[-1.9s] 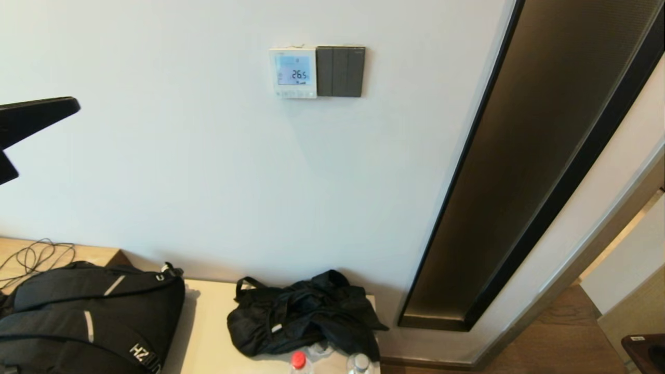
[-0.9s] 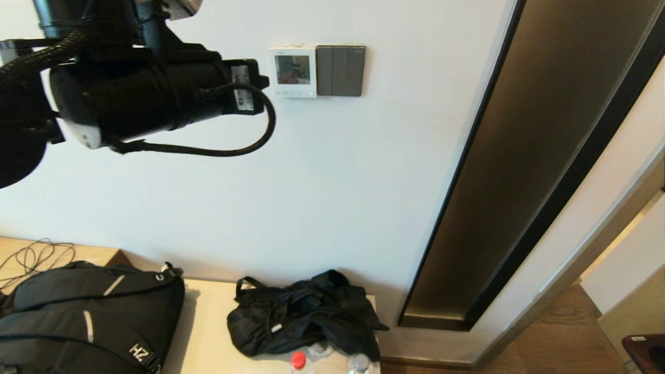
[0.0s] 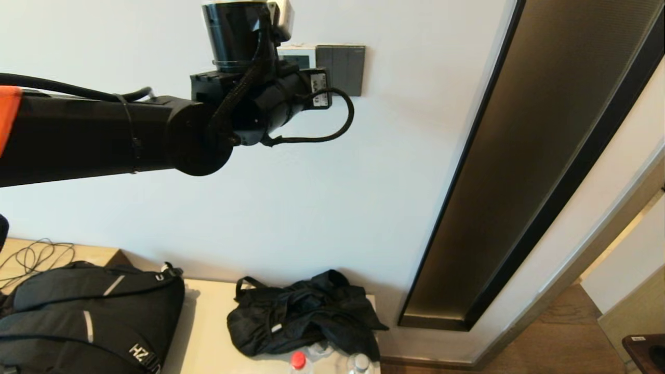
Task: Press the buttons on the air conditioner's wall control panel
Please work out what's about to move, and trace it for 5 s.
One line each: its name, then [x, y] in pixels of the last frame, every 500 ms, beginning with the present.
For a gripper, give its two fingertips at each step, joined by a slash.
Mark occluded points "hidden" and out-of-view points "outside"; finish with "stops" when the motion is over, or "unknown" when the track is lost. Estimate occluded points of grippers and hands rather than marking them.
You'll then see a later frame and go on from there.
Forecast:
robot's left gripper: [313, 71]/[314, 71] [323, 88]/[324, 88] [317, 85]/[318, 85] [316, 82]/[317, 82] [311, 87]/[311, 87] [310, 88]/[311, 88] [309, 84]/[310, 84] [311, 88]/[312, 88] [313, 92]/[314, 92] [312, 92]/[313, 92] [303, 101]/[304, 101]

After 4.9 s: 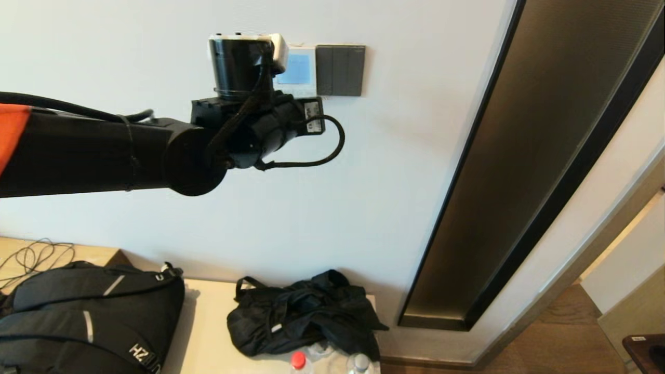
robot's left gripper: [308, 100]/[309, 100] [207, 85]/[208, 84] [17, 142]/[18, 141] outside outside outside outside outside outside outside outside

